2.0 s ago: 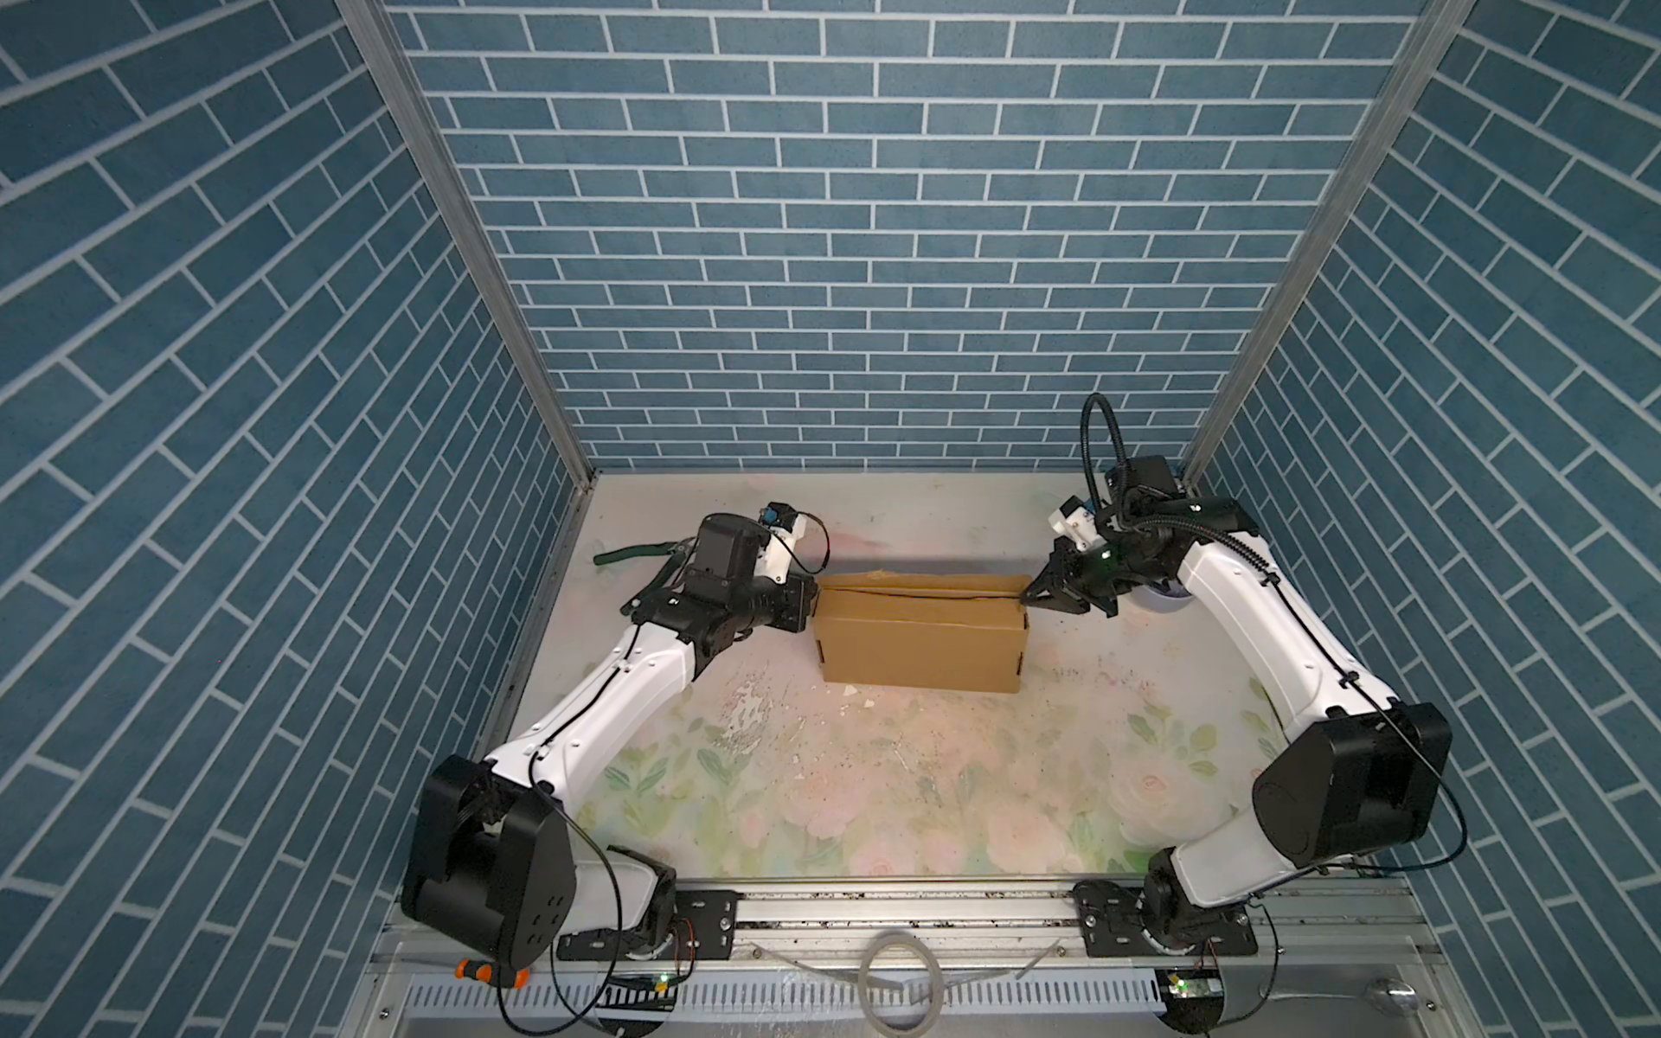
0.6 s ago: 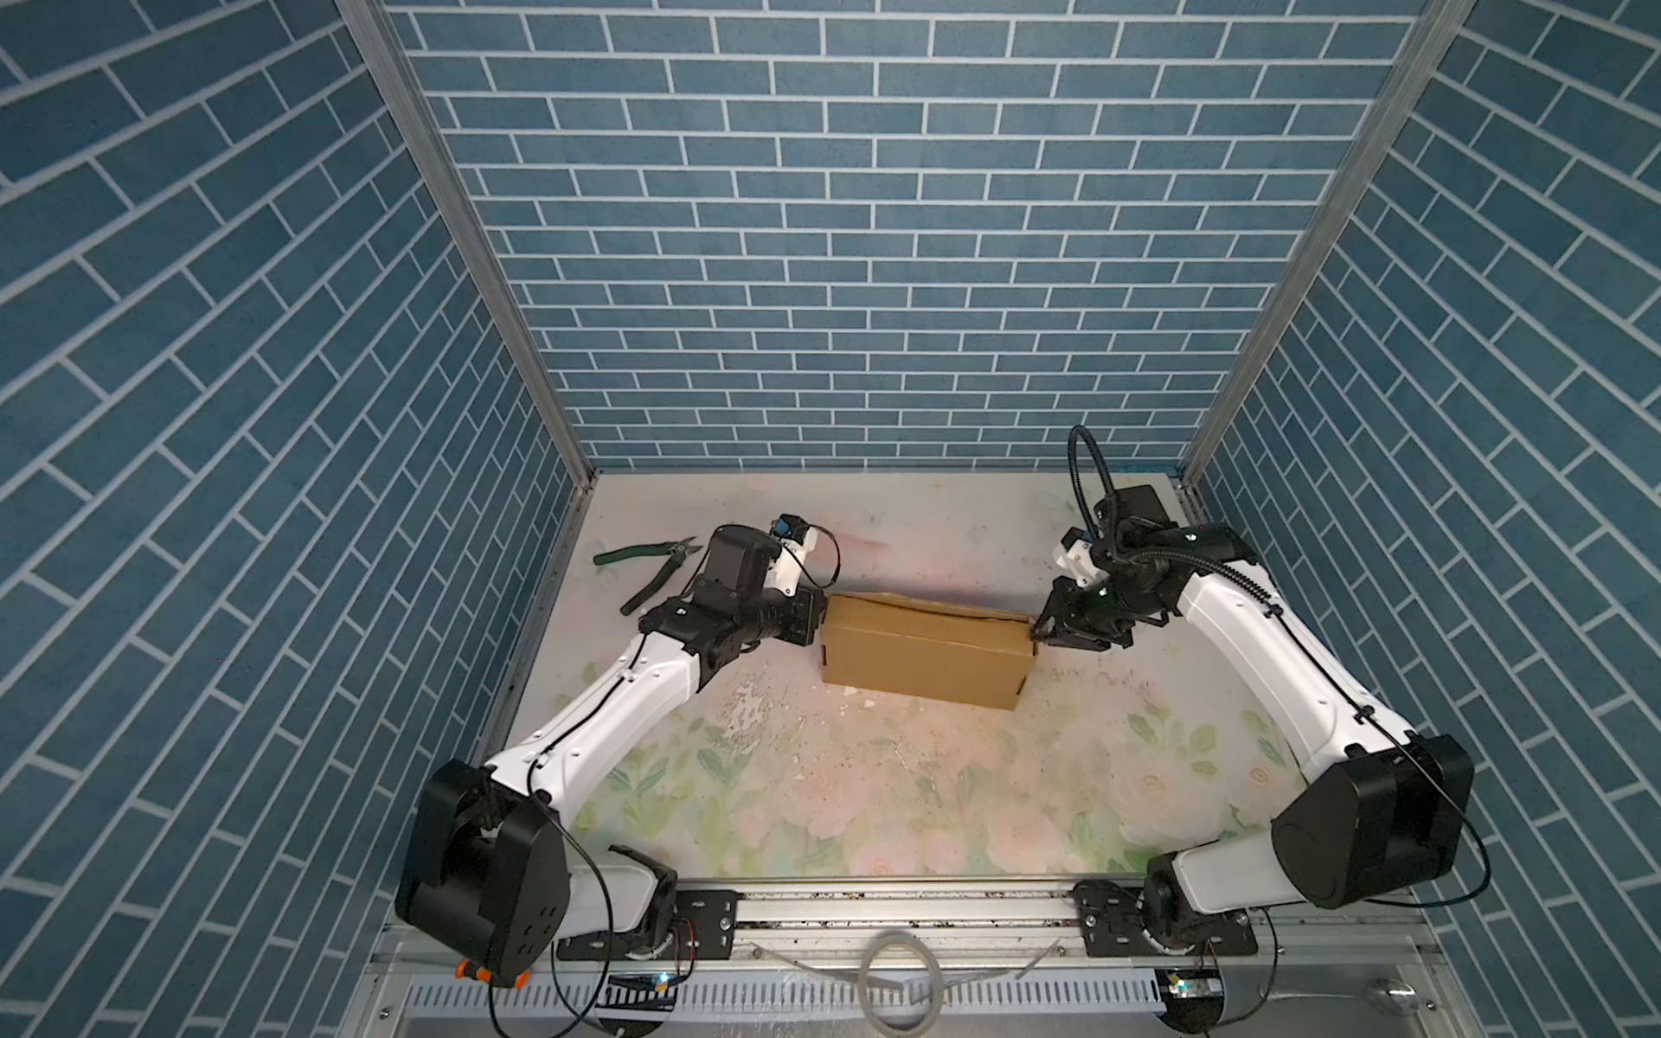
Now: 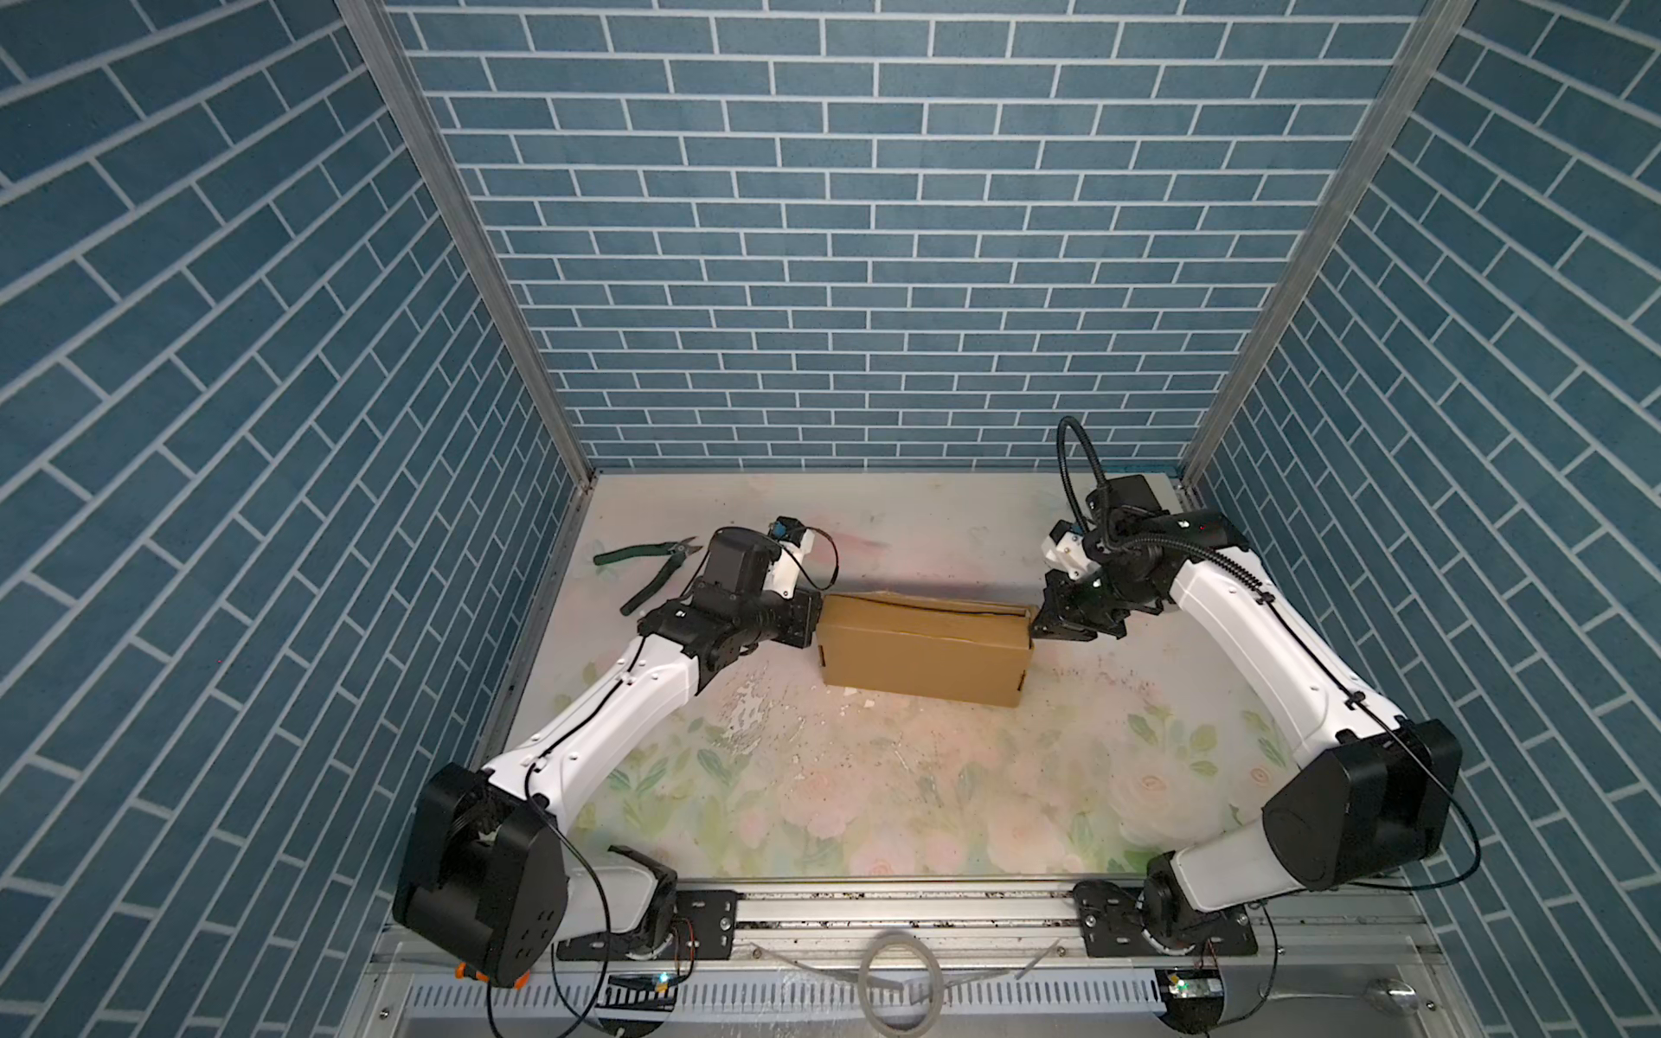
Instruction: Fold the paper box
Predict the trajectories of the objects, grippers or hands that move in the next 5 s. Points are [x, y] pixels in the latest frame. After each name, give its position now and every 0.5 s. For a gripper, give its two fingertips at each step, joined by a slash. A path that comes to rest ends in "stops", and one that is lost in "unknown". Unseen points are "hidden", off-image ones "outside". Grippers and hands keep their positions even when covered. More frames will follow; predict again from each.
robot's right gripper: [1031, 633]/[1032, 634] [1026, 626]/[1027, 626] [1030, 622]/[1031, 622] [1026, 620]/[1027, 620] [1024, 621]/[1024, 621] [1017, 610]/[1018, 610] [1013, 603]/[1014, 603] [1043, 634]/[1044, 635] [1057, 630]/[1058, 630] stops

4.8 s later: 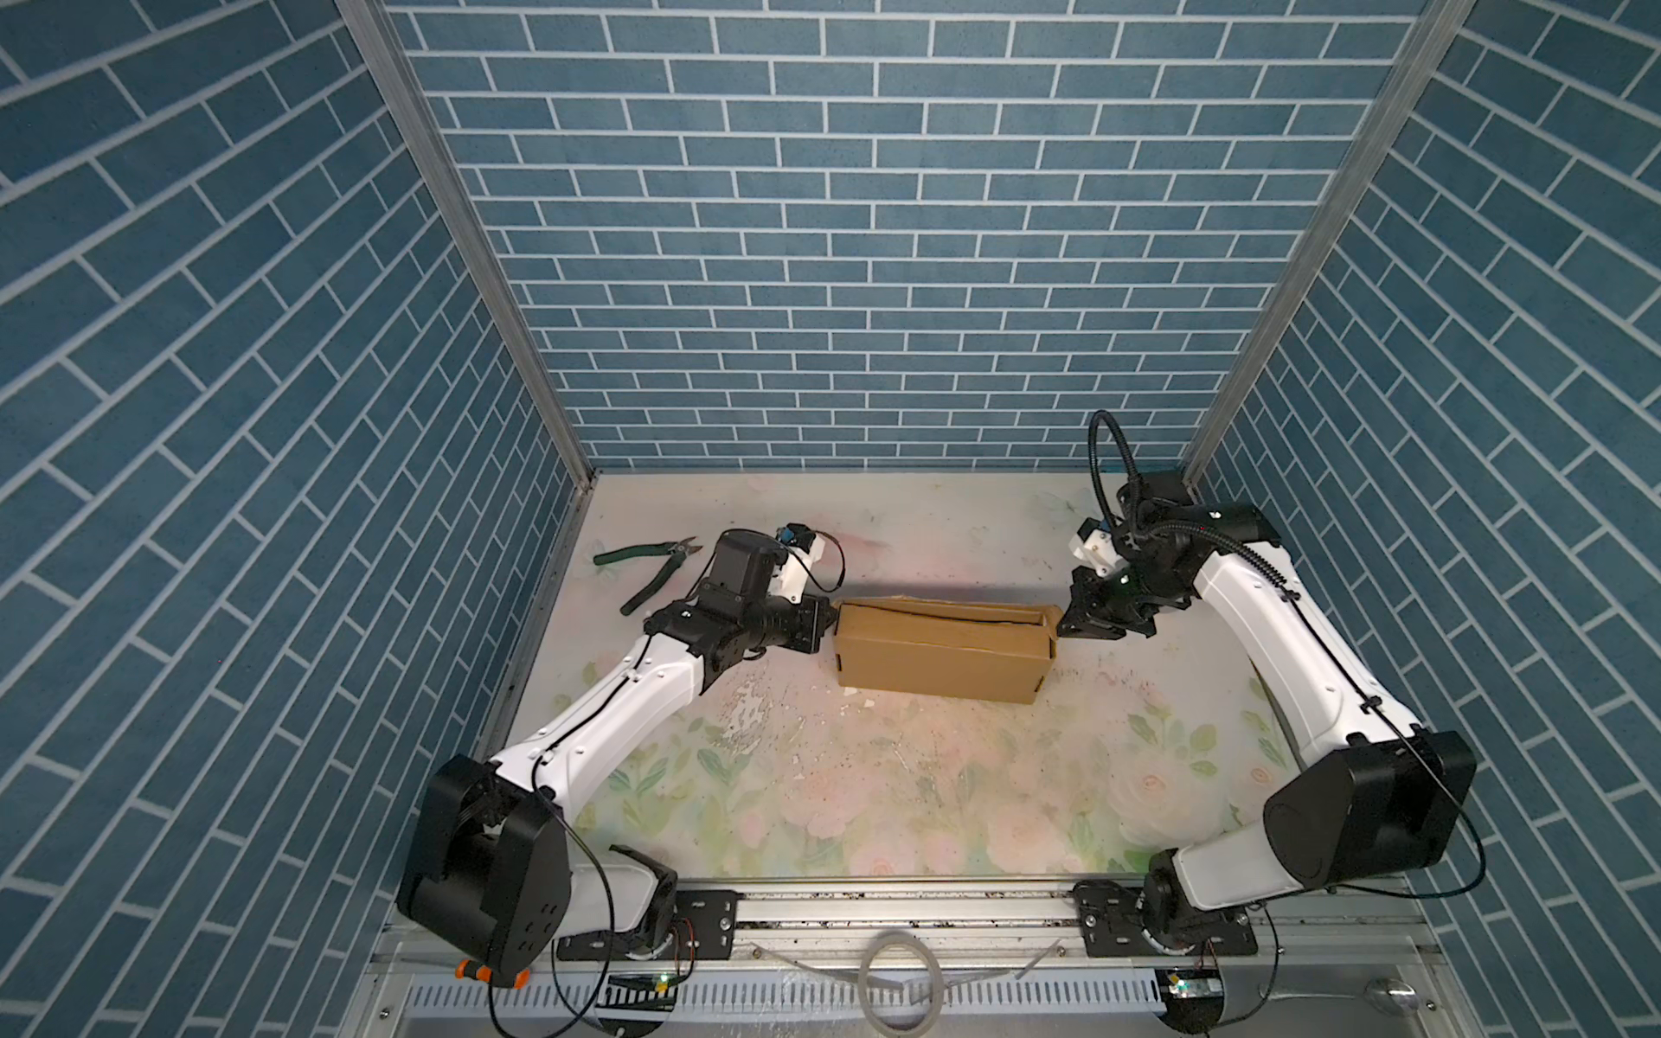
robot's right gripper: [1062, 632]/[1063, 632] [1066, 634]/[1067, 635] [1055, 639]/[1056, 639] [1054, 645]/[1055, 645] [1049, 630]/[1063, 636] [1053, 606]/[1084, 615] [1041, 604]/[1084, 598] [980, 641]/[1002, 584] [957, 653]/[970, 598] [951, 644]/[960, 608] [950, 633]/[957, 608]

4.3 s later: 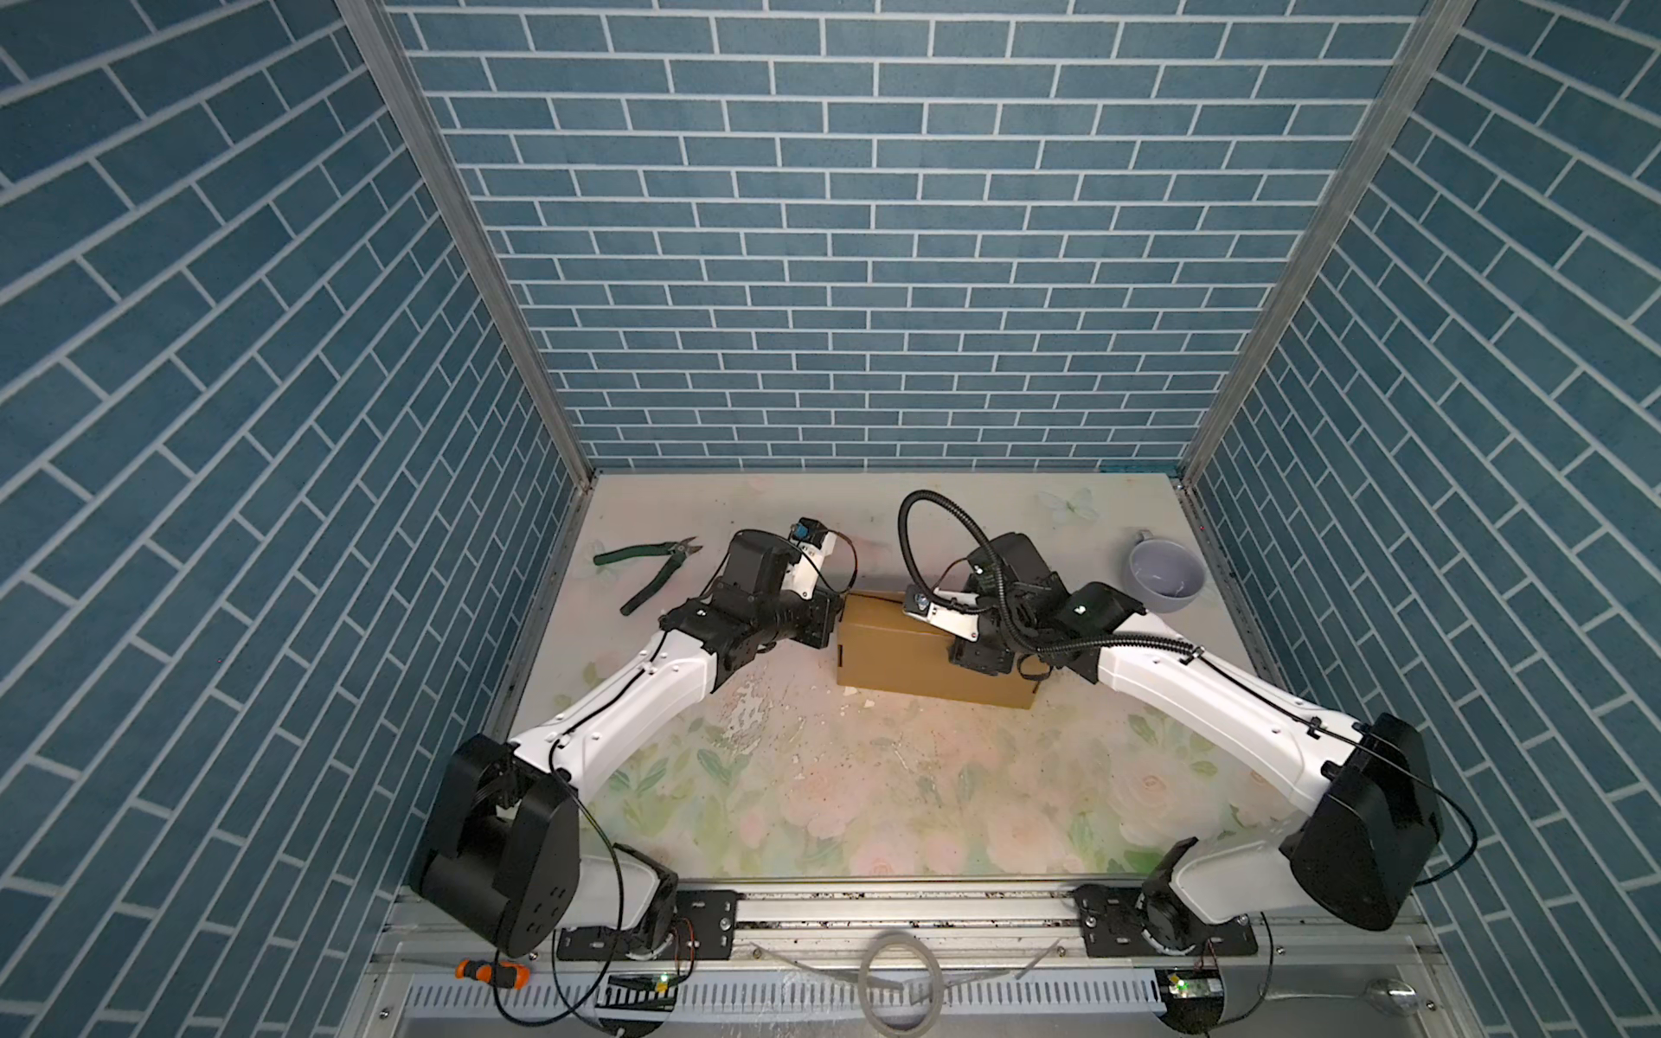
robot's left gripper: [841, 606]/[841, 606] [834, 611]/[842, 614] [809, 613]/[834, 616] [804, 593]/[834, 599] [813, 600]/[834, 609] [824, 589]/[829, 591] [832, 584]/[833, 585] [842, 580]/[842, 580] [830, 586]/[830, 586] stops

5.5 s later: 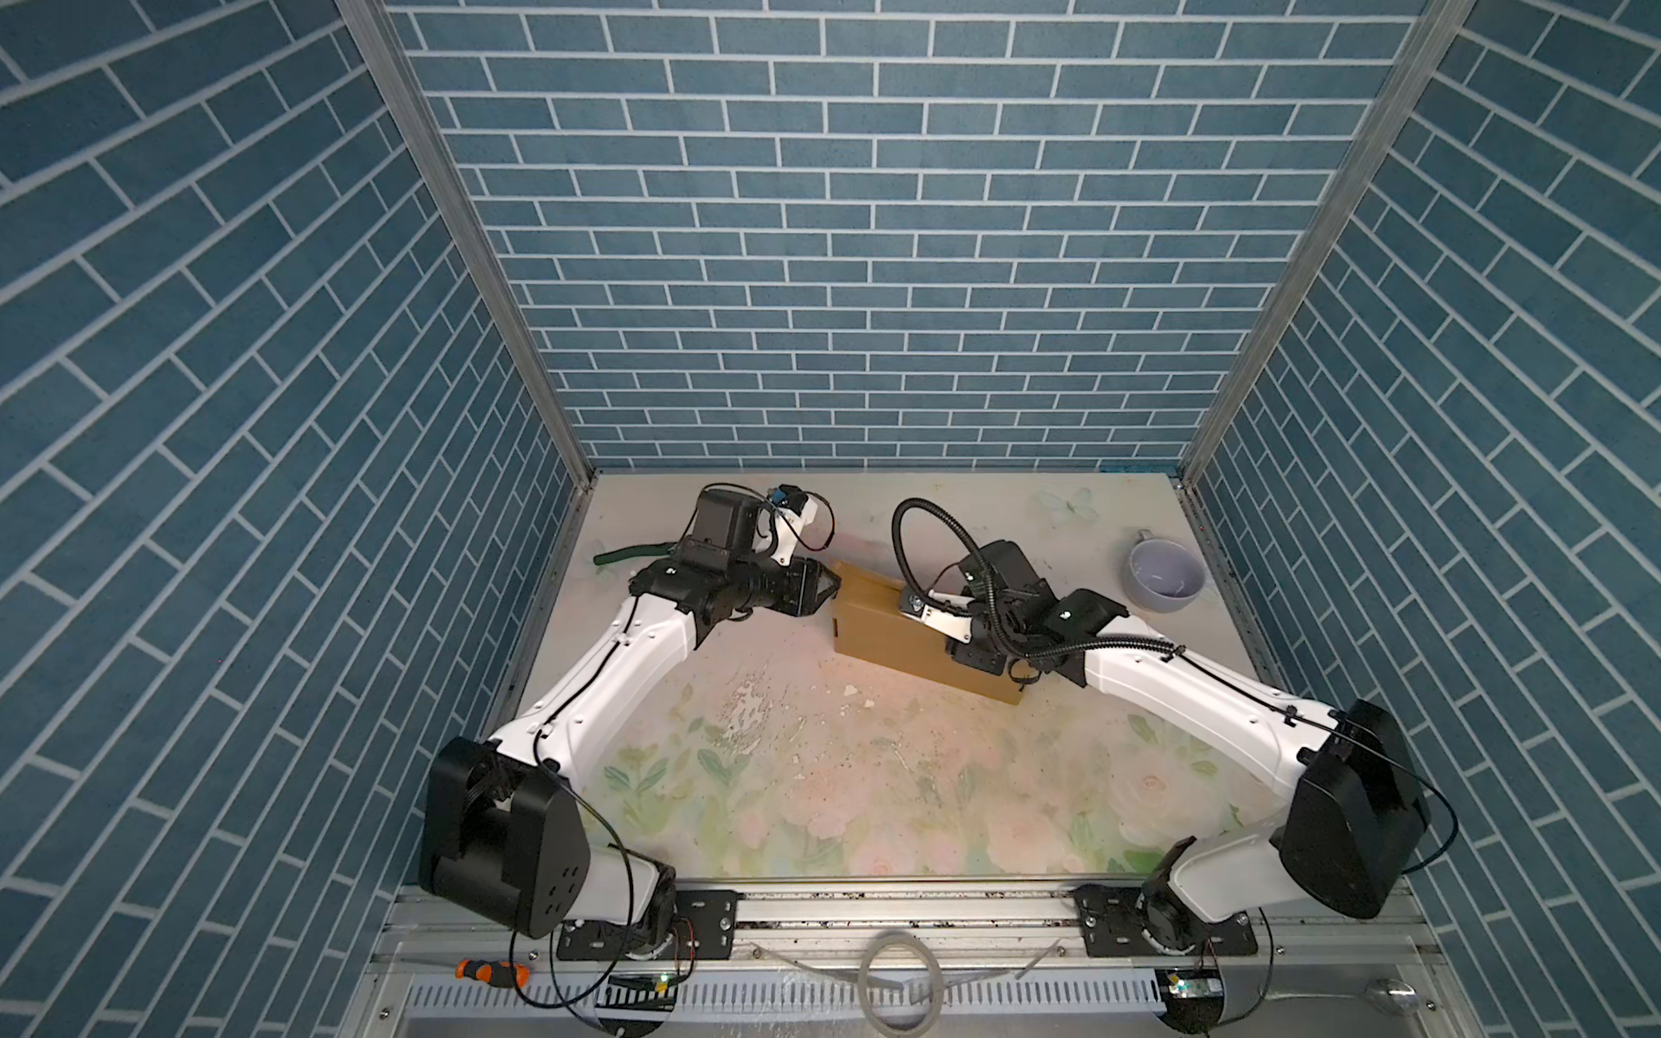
robot's left gripper: [815, 575]/[839, 582] [831, 575]/[840, 579] [834, 583]/[835, 584] [836, 611]/[837, 611] [817, 536]/[844, 541] [826, 574]/[857, 572] [825, 571]/[851, 566] [822, 576]/[836, 574] [813, 581]/[836, 577] [814, 597]/[836, 592] [783, 580]/[819, 571]

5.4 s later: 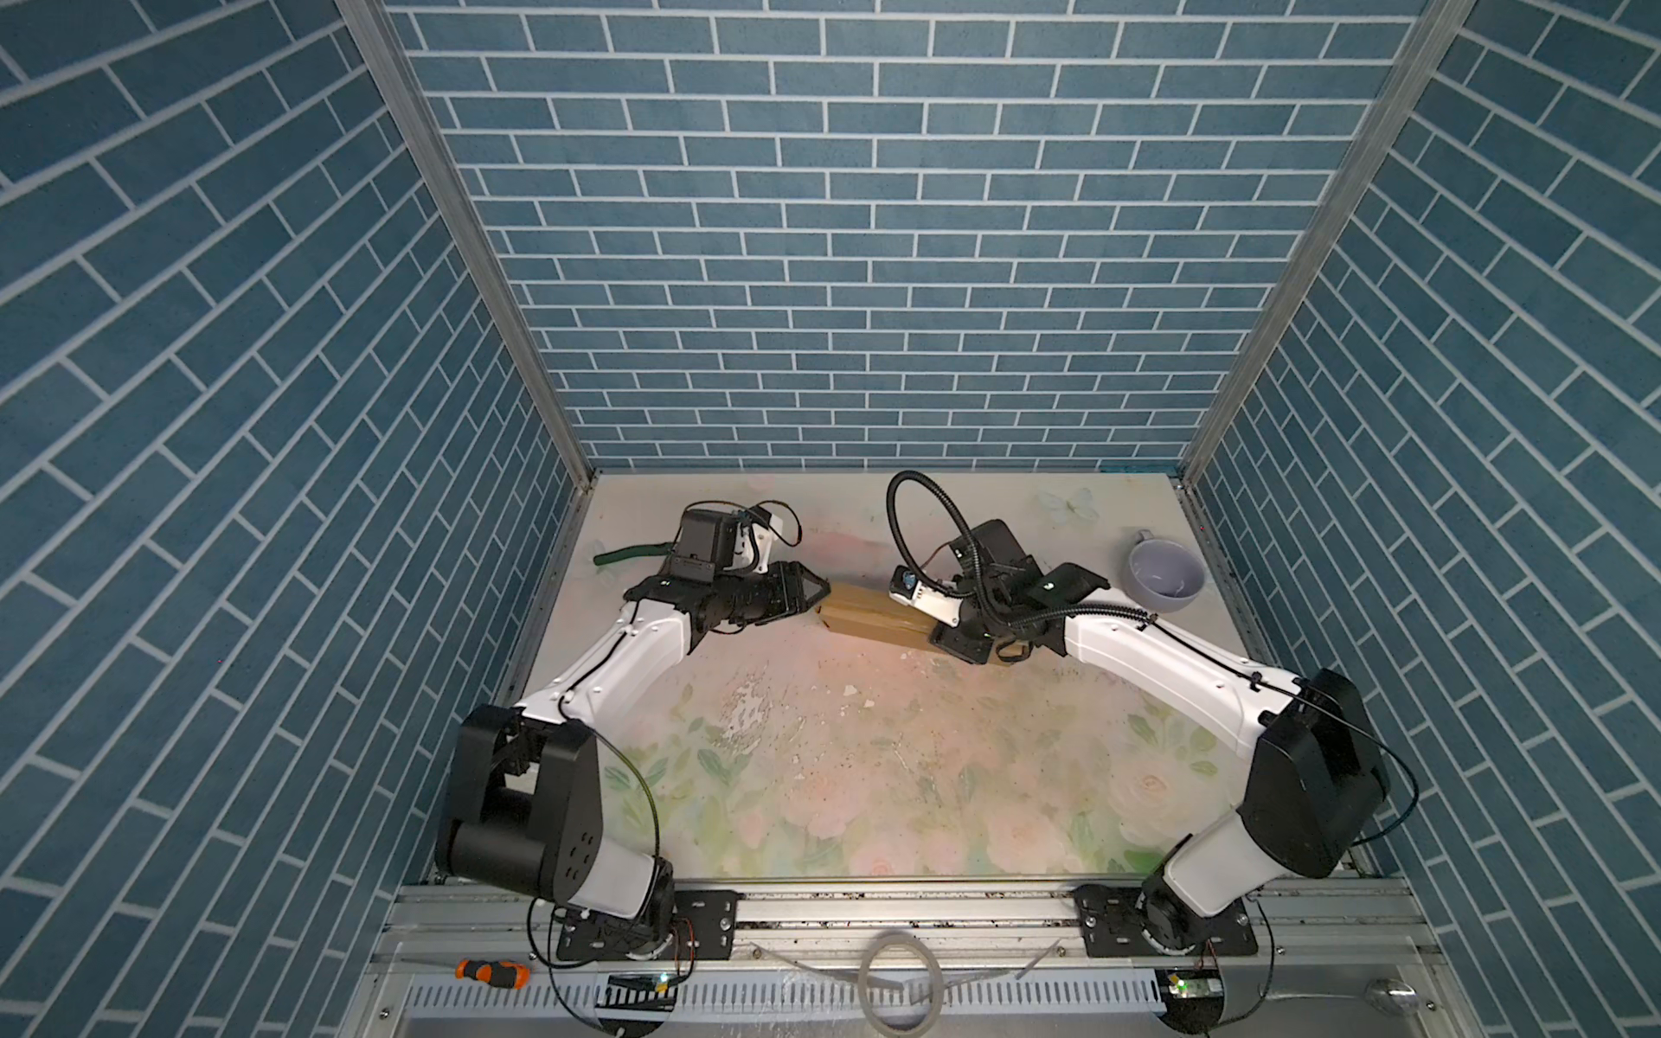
robot's left gripper: [803, 596]/[828, 588] [822, 572]/[843, 564] [828, 567]/[845, 561] [817, 558]/[840, 551] [816, 571]/[836, 570] [824, 552]/[843, 551] [833, 552]/[839, 552] [808, 554]/[841, 554] [822, 573]/[849, 569] [818, 570]/[851, 564] [827, 563]/[856, 556]

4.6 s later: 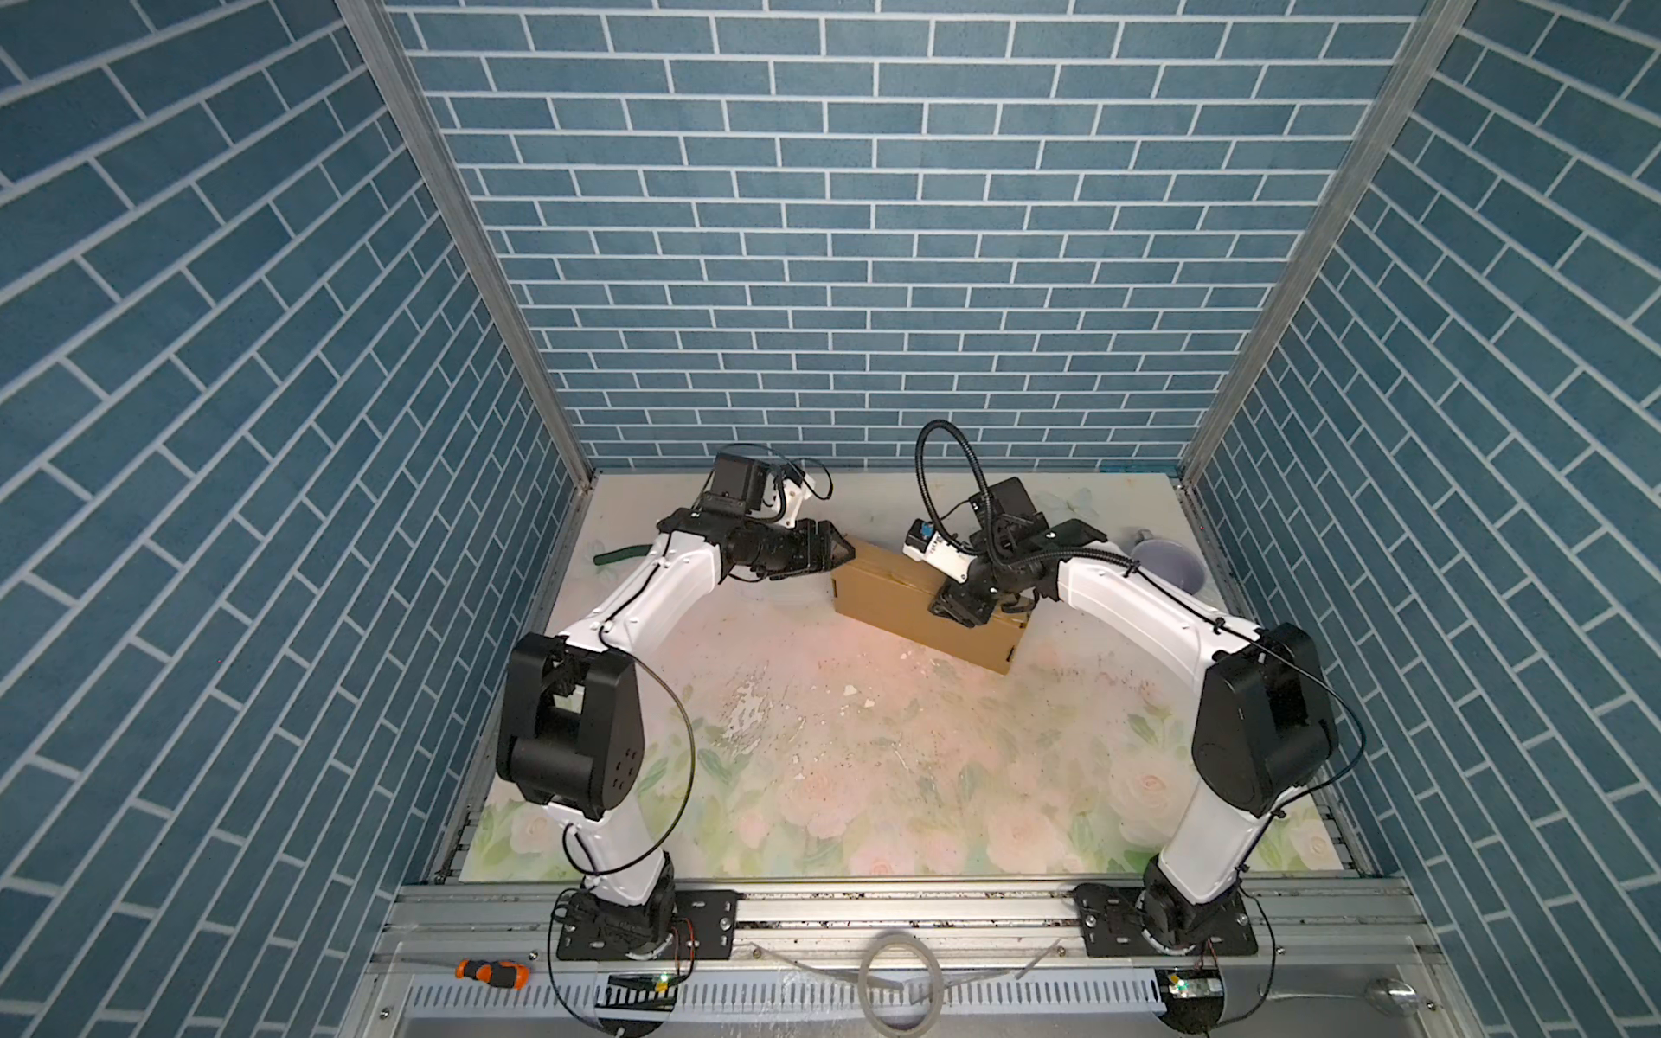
robot's right gripper: [931, 611]/[946, 583] [931, 611]/[946, 581] [933, 599]/[956, 565] [1034, 540]/[1067, 539] [1036, 587]/[1062, 614] [1017, 597]/[1031, 614] [1017, 594]/[1034, 614] [1015, 603]/[1029, 618] stops

